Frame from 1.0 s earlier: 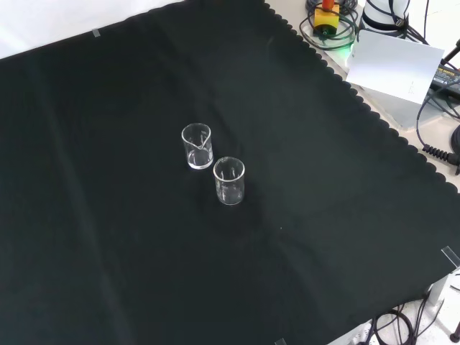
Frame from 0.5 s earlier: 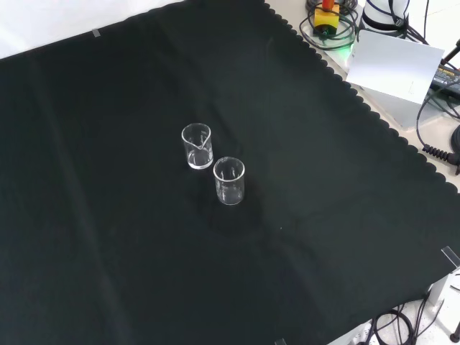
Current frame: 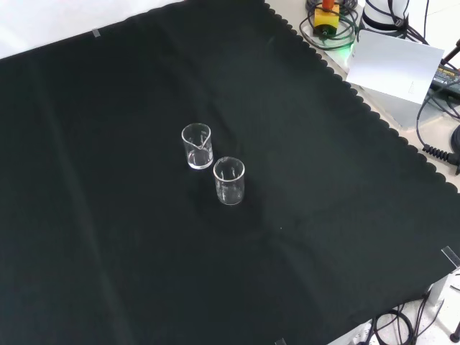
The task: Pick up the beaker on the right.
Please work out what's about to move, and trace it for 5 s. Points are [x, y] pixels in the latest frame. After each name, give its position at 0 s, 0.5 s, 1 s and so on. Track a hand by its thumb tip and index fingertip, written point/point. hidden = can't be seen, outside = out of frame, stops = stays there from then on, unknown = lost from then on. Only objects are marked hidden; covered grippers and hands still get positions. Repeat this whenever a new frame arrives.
white and black robot hand: outside outside [224, 22]/[173, 10] [225, 46]/[173, 36] [225, 72]/[171, 65] [224, 87]/[171, 84] [223, 102]/[171, 103] [222, 115]/[171, 118] [219, 123]/[168, 127] [217, 131]/[166, 135] [216, 137]/[166, 142]

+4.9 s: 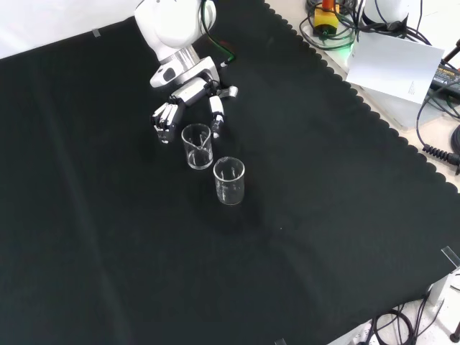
clear glass beaker with spout: [198, 147] [196, 148] [196, 148] [196, 148] [196, 148] [196, 148] [196, 149] [193, 149] [189, 143] [185, 133] [182, 123]
white and black robot hand: [216, 136]/[165, 141] [216, 142]/[167, 149] [217, 140]/[167, 148] [218, 143]/[168, 150] [217, 146]/[167, 151] [215, 148]/[167, 152] [215, 150]/[167, 155] [212, 150]/[167, 154] [208, 144]/[166, 148] [205, 136]/[165, 138] [203, 129]/[163, 129]

